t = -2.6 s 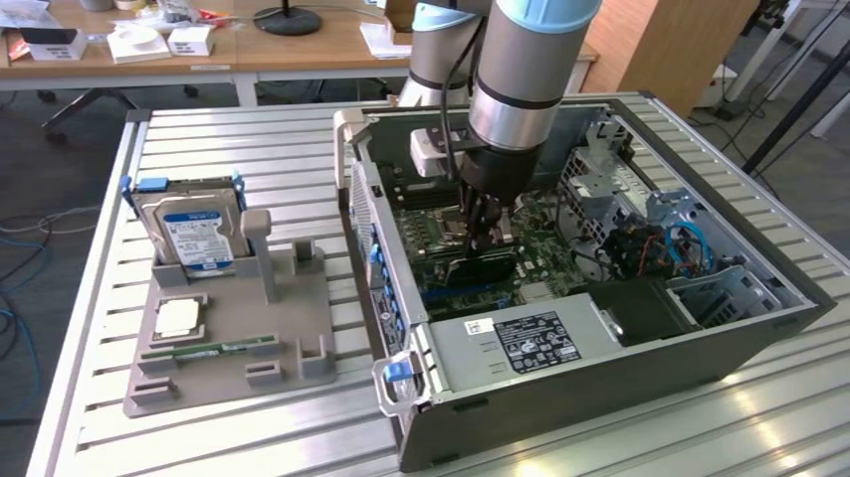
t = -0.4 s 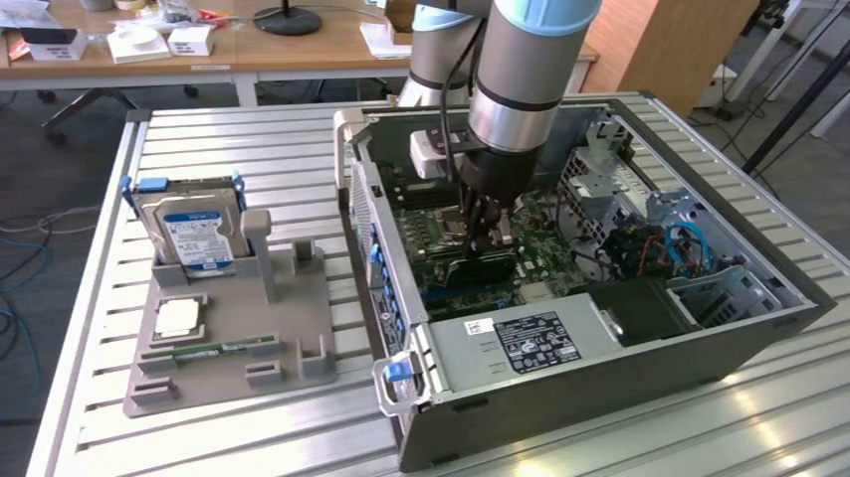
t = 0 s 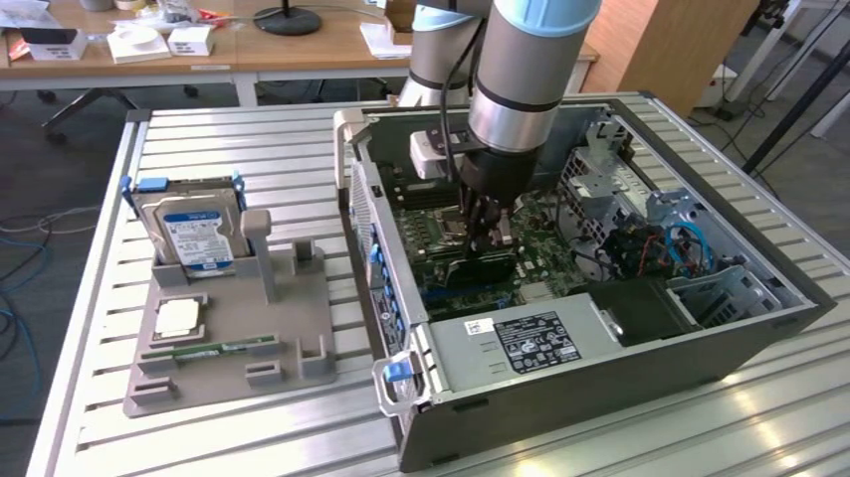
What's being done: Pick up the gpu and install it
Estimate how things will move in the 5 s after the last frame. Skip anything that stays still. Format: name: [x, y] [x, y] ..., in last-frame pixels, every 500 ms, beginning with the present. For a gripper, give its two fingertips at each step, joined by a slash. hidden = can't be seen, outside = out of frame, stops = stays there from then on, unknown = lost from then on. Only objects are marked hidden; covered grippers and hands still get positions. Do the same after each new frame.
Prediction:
gripper: [468, 255]/[468, 255] [468, 255]/[468, 255] [468, 256]/[468, 256] [468, 256]/[468, 257] [468, 257]/[468, 257] [468, 256]/[468, 256] [469, 252]/[469, 252] [470, 246]/[470, 246] [472, 240]/[472, 240] [474, 232]/[474, 232] [477, 224]/[477, 224]

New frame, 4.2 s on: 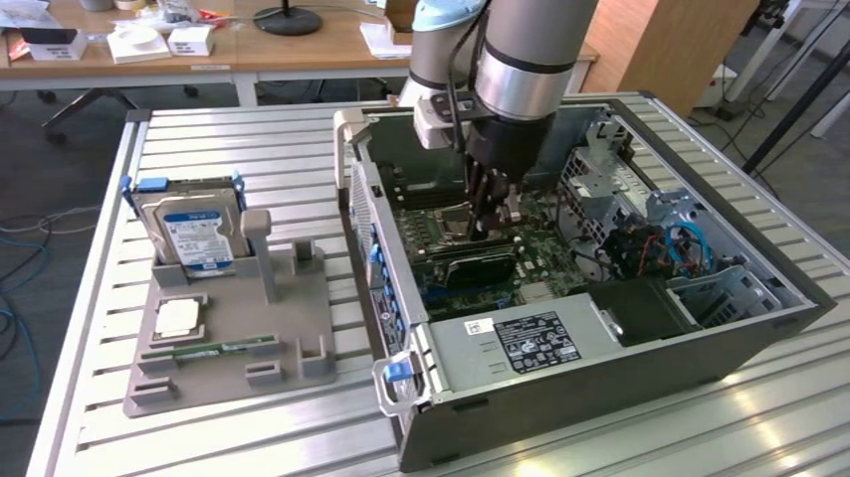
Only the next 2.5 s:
gripper: [473, 237]/[473, 237] [475, 229]/[475, 229] [477, 221]/[477, 221] [479, 214]/[479, 215] [481, 208]/[481, 209] [482, 203]/[482, 203]

